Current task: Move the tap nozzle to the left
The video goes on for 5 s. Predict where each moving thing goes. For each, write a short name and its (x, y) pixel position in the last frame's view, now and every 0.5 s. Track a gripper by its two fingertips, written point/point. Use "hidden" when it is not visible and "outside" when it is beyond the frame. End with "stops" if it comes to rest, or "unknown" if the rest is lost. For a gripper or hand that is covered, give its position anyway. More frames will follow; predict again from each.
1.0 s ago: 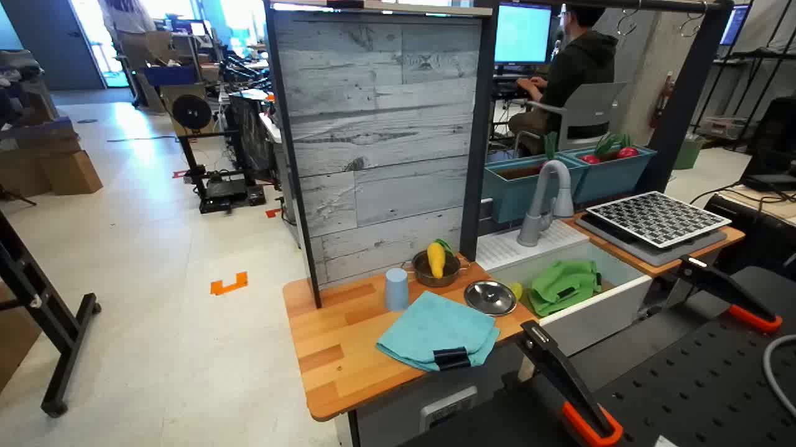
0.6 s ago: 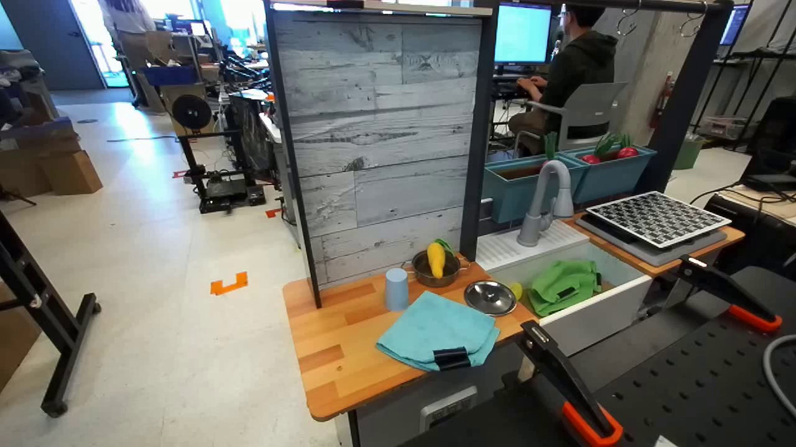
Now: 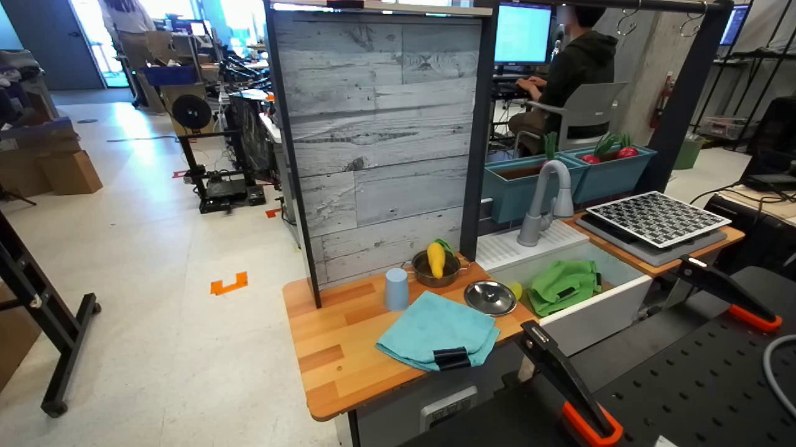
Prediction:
gripper: outside outside outside (734, 23)/(674, 16) (677, 112)/(624, 113) (638, 162)/(589, 166) (616, 176)/(571, 179) (594, 188)/(565, 190) (574, 192)/(570, 192) (575, 192)/(567, 192) (580, 190)/(552, 192)

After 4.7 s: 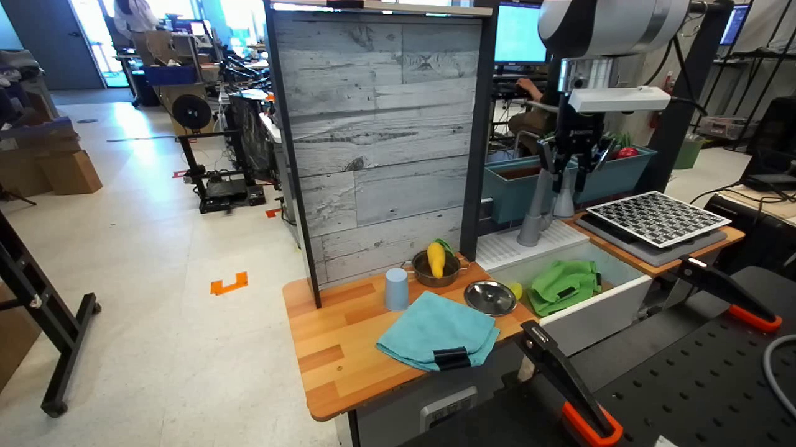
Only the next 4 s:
gripper: (579, 191)/(559, 192) (573, 192)/(556, 193) (568, 193)/(556, 193) (558, 193)/(546, 193) (545, 189)/(511, 184) (541, 188)/(498, 180) (539, 188)/(496, 179) (545, 190)/(502, 182) (582, 176)/(537, 172)

